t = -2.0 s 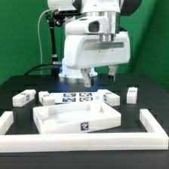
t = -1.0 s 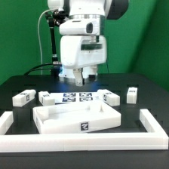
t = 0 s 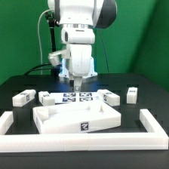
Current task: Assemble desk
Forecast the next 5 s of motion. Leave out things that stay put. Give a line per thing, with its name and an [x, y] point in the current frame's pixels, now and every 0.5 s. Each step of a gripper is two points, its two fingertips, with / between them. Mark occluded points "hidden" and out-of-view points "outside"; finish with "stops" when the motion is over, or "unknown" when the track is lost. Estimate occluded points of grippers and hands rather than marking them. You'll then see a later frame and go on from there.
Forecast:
white square tabletop: [76, 117] [76, 117] [76, 117] [77, 119] [73, 120] [76, 121] [95, 124] [105, 125] stops
gripper: [76, 91]/[72, 87] [72, 94]/[68, 89] [70, 111]/[68, 104] [70, 111]/[69, 106] [70, 109]/[69, 108] [70, 109]/[70, 109] [98, 113]/[98, 112] [104, 114]/[104, 114] [105, 117]/[103, 112] [105, 118]/[103, 110] [108, 112]/[108, 104]

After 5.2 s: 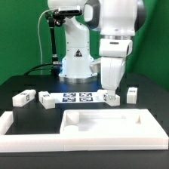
gripper: [111, 101]/[114, 94] [118, 94]/[128, 89] [118, 89]/[137, 87] [120, 88]/[141, 87] [120, 86]/[142, 86] [118, 87]/[139, 87] [124, 87]/[145, 88] [127, 90]/[147, 89] [125, 90]/[146, 89] [123, 90]/[143, 89] [123, 95]/[143, 95]

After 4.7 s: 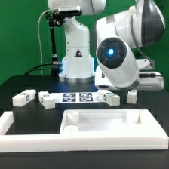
white table leg: [132, 95] [132, 95] [133, 96] [132, 94] [129, 79] [130, 71] [129, 60] [129, 60] [129, 62] [135, 61] [136, 63]
gripper: [123, 91]/[142, 91] [124, 95]/[143, 95] [129, 95]/[138, 95] [129, 95]/[138, 95] [125, 78]/[134, 78] [125, 67]/[135, 66] [122, 49]/[133, 47] [119, 50]/[131, 49] [125, 43]/[138, 41] [125, 44]/[138, 43] [129, 45]/[141, 44]

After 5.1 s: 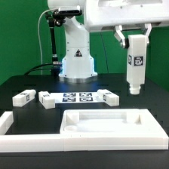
white table leg: [136, 63] [144, 87] [145, 92] [146, 97] [147, 99] [147, 92] [145, 100] [145, 103] [144, 106] [143, 107] [142, 107]
gripper: [129, 48]/[142, 47] [135, 68]/[148, 67] [135, 82]/[148, 80] [139, 86]/[152, 84] [140, 85]/[152, 84] [140, 75]/[152, 74] [138, 84]/[150, 82] [137, 87]/[150, 86] [137, 92]/[150, 91] [135, 92]/[150, 90] [129, 93]/[156, 90]

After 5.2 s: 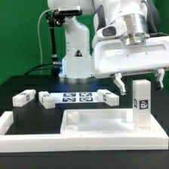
white table leg: [142, 106] [142, 106] [142, 106] [142, 106] [141, 107] [141, 107] [144, 108] [145, 108] [142, 108] stops
gripper: [129, 93]/[156, 90] [123, 88]/[151, 85] [130, 90]/[159, 85] [131, 92]/[159, 88] [137, 91]/[151, 90] [131, 92]/[142, 92] [134, 91]/[140, 93] [144, 90]/[144, 93] [138, 90]/[157, 92] [128, 91]/[158, 91] [136, 91]/[149, 92]

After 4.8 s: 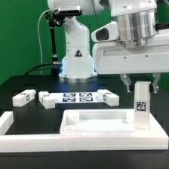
gripper: [133, 91]/[153, 91] [137, 91]/[148, 93] [146, 91]/[148, 94] [142, 88]/[157, 93] [138, 88]/[165, 92] [134, 92]/[165, 92] [140, 92]/[154, 93] [138, 94]/[149, 96] [146, 94]/[149, 97] [139, 92]/[154, 96] [133, 91]/[160, 93]

